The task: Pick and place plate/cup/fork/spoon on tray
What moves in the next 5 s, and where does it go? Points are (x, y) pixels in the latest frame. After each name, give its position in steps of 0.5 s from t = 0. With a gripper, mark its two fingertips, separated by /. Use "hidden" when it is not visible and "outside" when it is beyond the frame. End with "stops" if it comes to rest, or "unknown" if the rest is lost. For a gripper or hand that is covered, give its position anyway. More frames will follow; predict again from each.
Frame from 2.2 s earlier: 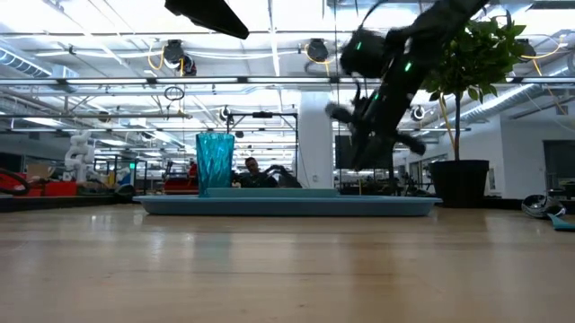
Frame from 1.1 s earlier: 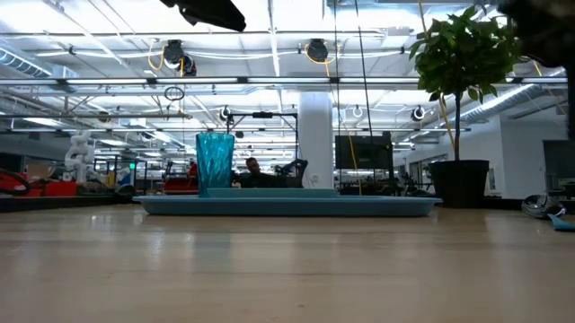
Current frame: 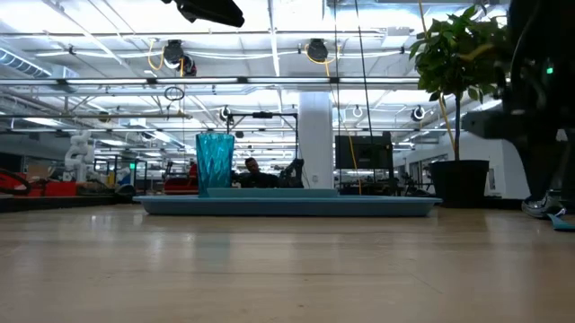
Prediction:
metal spoon with blue handle: (552, 213) (552, 213) (540, 212) (520, 202) (497, 179) (434, 158) (386, 148) (373, 161) (369, 185) (370, 196) (370, 196)
robot's left gripper: (242, 23)/(240, 18) (244, 20)/(242, 15) (247, 26)/(245, 22) (248, 29)/(246, 25) (249, 33)/(248, 30) (250, 37)/(249, 34) (251, 39)/(250, 36) stops
robot's right gripper: (533, 178)/(561, 179) (534, 213)/(560, 214) (531, 209)/(537, 208) (527, 201)/(527, 201) (488, 164)/(488, 164) (404, 143)/(404, 143) (367, 129)/(367, 129) (369, 158)/(369, 158) (359, 181)/(359, 181) (364, 187)/(365, 187) (367, 188)/(368, 188)

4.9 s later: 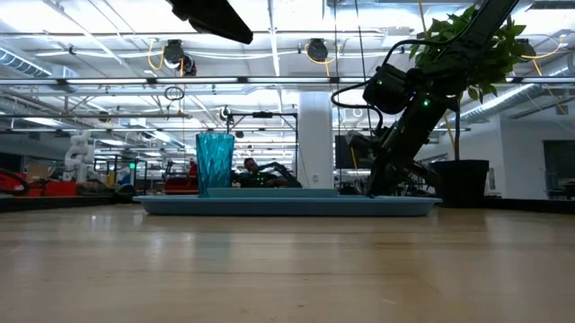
robot's left gripper: (252, 41)/(251, 38) (252, 41)/(251, 38) (252, 41)/(251, 38) (252, 41)/(251, 38) (219, 26)/(217, 21) (195, 69)/(192, 65) (194, 85)/(194, 85) (161, 78)/(161, 78) (138, 75)/(137, 75) (138, 92)/(138, 91) (140, 85)/(140, 85)
robot's right gripper: (367, 188)/(367, 188) (367, 188)/(368, 188) (367, 188)/(372, 191) (346, 146)/(351, 150) (357, 80)/(357, 81) (393, 75)/(393, 75) (439, 70)/(439, 70) (460, 61)/(460, 61) (462, 60)/(462, 60) (463, 58)/(463, 58) (470, 51)/(470, 51)

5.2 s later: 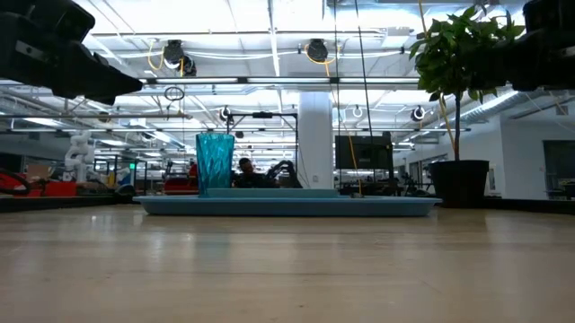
robot's left gripper: (141, 85)/(140, 85) (142, 83)/(141, 82) (141, 84)/(141, 84) (130, 63)/(129, 63) (111, 36)/(110, 36) (117, 47)/(117, 47) (132, 74)/(132, 74) stops
robot's right gripper: (468, 53)/(468, 53) (463, 72)/(463, 72) stops

